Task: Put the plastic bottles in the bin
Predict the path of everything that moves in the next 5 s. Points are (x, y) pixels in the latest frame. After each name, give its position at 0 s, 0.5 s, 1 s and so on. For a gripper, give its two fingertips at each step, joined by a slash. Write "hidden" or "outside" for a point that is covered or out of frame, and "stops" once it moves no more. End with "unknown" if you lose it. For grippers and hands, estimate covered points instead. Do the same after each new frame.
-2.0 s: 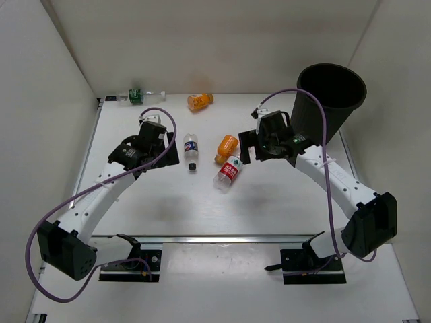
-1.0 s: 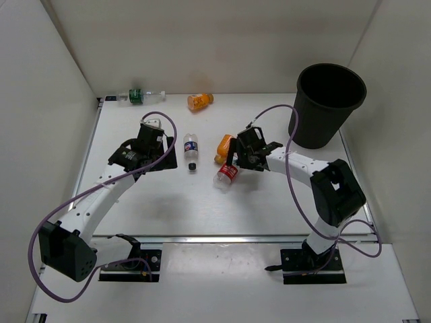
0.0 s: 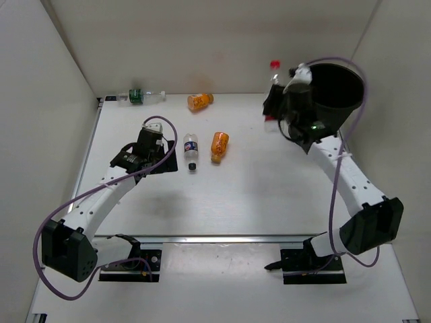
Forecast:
clear bottle with red label: (272, 98) (336, 64) (325, 109) (318, 105) (315, 102) hidden hidden hidden hidden hidden hidden
orange bottle: (219, 147) (221, 147) (221, 147) (220, 147) (220, 148) (249, 105) (304, 71) (337, 89) hidden hidden hidden
clear bottle with blue label: (191, 151) (191, 151) (191, 151) (191, 151) (191, 151) (191, 151) (191, 151) (194, 147) (205, 126) (221, 129) (228, 135)
robot's left gripper: (152, 168)/(175, 165) (158, 164)/(181, 161) (168, 155)/(191, 153) (157, 157)/(179, 154) (138, 164)/(161, 158) (143, 161)/(166, 155) (176, 146)/(197, 145) (186, 146)/(199, 145) (200, 123)/(212, 121) (222, 122)/(226, 122) (228, 128)/(235, 130)
robot's right gripper: (266, 104)/(278, 105) (329, 61)/(346, 64) (302, 63)/(329, 62) (221, 127)/(242, 121) (213, 143)/(232, 142) (220, 130)/(231, 130) (337, 44)/(352, 49) (335, 71)/(359, 80) (289, 79)/(313, 80) (237, 144)/(247, 141) (224, 147)/(228, 143)

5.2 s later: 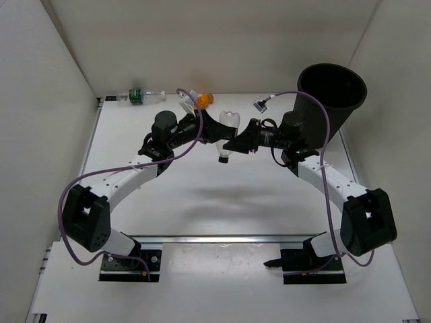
clear bottle with blue label: (228, 135) (239, 128) (289, 92) (338, 90) hidden hidden hidden hidden hidden hidden hidden
orange bottle: (200, 102) (200, 102) (200, 102) (200, 102) (200, 102) (200, 102) (201, 102) (203, 103) (206, 102) (216, 102) (225, 118)
robot's left gripper: (227, 129)/(234, 130) (222, 128)/(232, 130) (173, 103)/(194, 98) (178, 99)/(198, 103) (186, 87)/(203, 90) (185, 83)/(201, 84) (191, 96)/(206, 96) (197, 103)/(211, 105) (205, 98)/(217, 98) (210, 106)/(217, 109) (214, 127)/(222, 132)
robot's right gripper: (223, 147)/(225, 145) (230, 144)/(232, 143) (294, 87)/(302, 89) (330, 95)/(340, 99) (322, 91)/(342, 98) (320, 78)/(342, 84) (320, 85)/(341, 92) (324, 87)/(345, 95) (299, 87)/(320, 91) (258, 118)/(274, 121) (246, 125)/(258, 124)

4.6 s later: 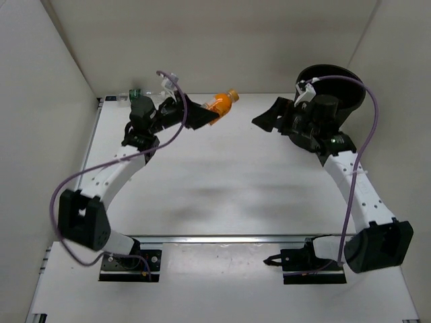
orange bottle: (219, 107) (226, 120) (231, 128) (231, 130) (236, 135) (242, 139) (248, 138) (252, 136) (254, 134) (284, 87) (329, 74)
robot's left gripper: (212, 110)/(219, 114) (217, 129)/(225, 135) (225, 133)/(232, 140) (225, 132)/(233, 139) (225, 133)/(233, 143) (215, 133)/(228, 139) (210, 149)/(226, 150) (171, 155)/(190, 154) (158, 154)/(178, 151) (147, 142)/(168, 135) (142, 106)/(160, 94)
robot's right gripper: (254, 120)/(269, 122) (244, 125)/(255, 123) (236, 124)/(243, 124) (236, 122)/(242, 122) (244, 118)/(244, 118) (252, 120)/(256, 120) (245, 127)/(265, 130) (243, 128)/(261, 125) (244, 134)/(255, 132) (280, 79)/(295, 78) (325, 74)/(340, 78)

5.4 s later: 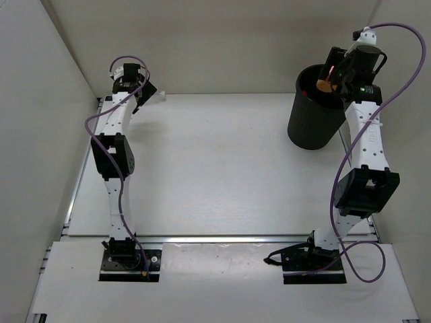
orange bottle: (327, 77) (299, 75) (262, 95) (260, 108) (253, 120) (240, 146) (237, 157) stops
clear bottle with green label: (141, 97) (141, 97) (141, 97) (138, 97) (144, 102) (156, 117) (151, 127) (146, 134) (141, 140) (139, 144) (139, 145)
robot's left gripper: (138, 108)/(152, 93) (146, 105)/(155, 88) (143, 102)/(148, 84) (131, 103)/(131, 90) (136, 104)/(139, 91) (144, 123)/(151, 106) (126, 118)/(137, 99) (136, 154)/(157, 143) (106, 182)/(126, 168) (99, 185)/(122, 172) (102, 183)/(126, 171)
robot's right gripper: (325, 68)/(341, 71) (289, 68)/(304, 67) (254, 93)/(266, 92) (254, 102)/(265, 103) (244, 118)/(256, 118) (227, 144)/(242, 143) (243, 146)/(263, 144) (325, 156)/(356, 162) (333, 175)/(362, 186) (326, 188)/(351, 198) (335, 187)/(358, 203)

